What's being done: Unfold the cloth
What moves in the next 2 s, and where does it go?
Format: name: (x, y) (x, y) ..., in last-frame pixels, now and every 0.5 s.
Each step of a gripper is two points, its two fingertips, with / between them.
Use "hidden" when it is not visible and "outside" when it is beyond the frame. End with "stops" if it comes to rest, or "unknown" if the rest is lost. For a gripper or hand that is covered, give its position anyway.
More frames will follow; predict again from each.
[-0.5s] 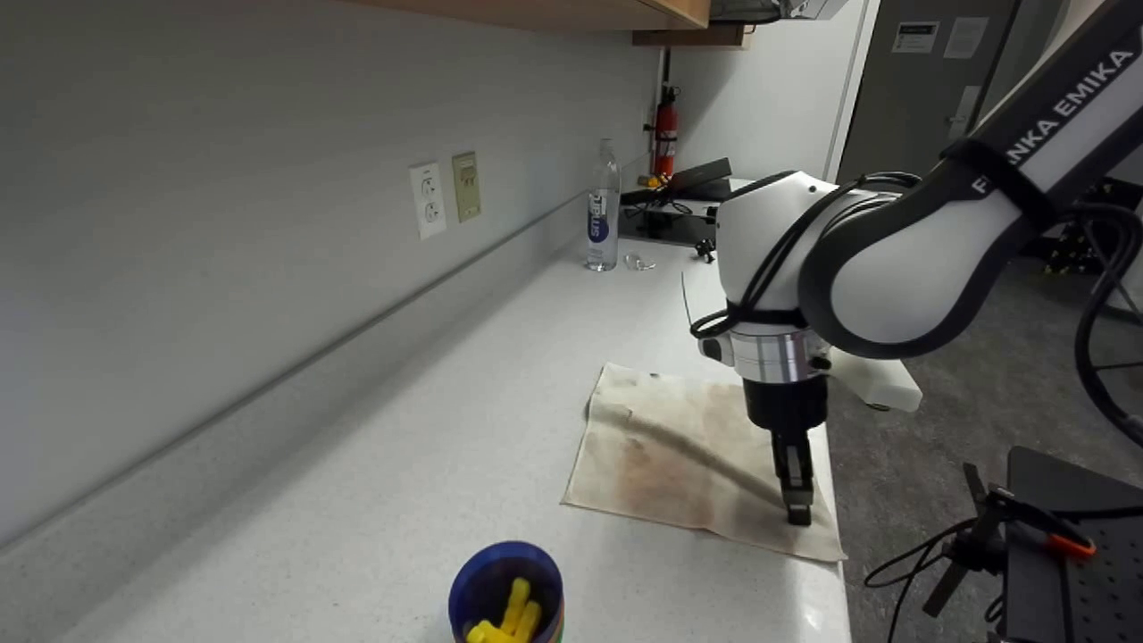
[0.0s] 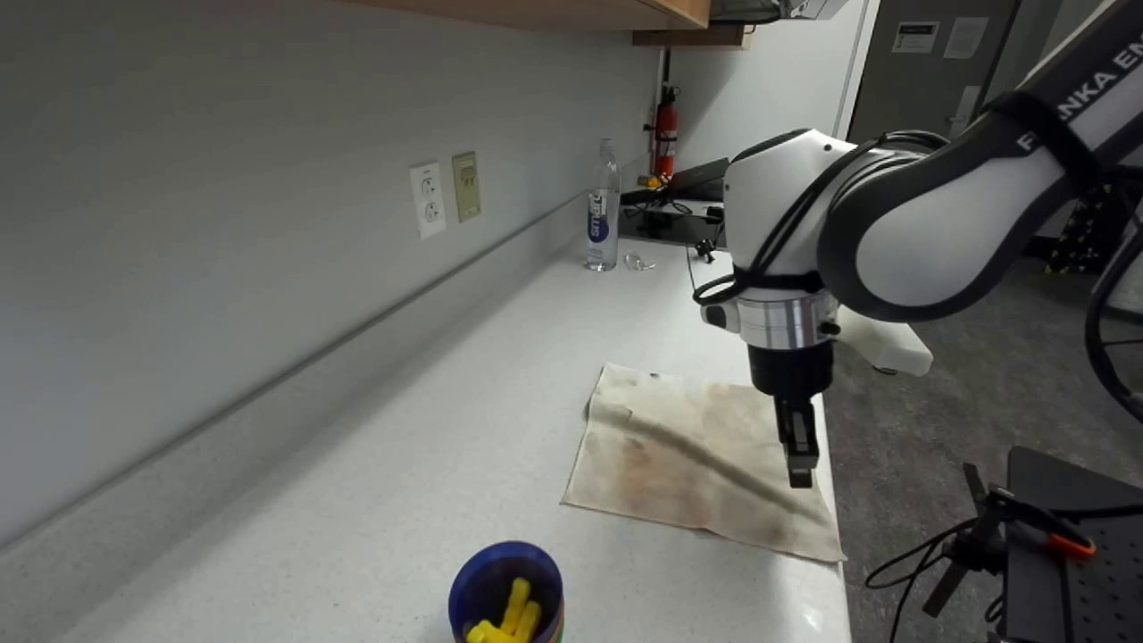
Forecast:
gripper: (800, 483)/(800, 484) (782, 415)/(783, 416) (762, 347)/(763, 360) (749, 301)/(746, 335) (748, 294)/(744, 333)

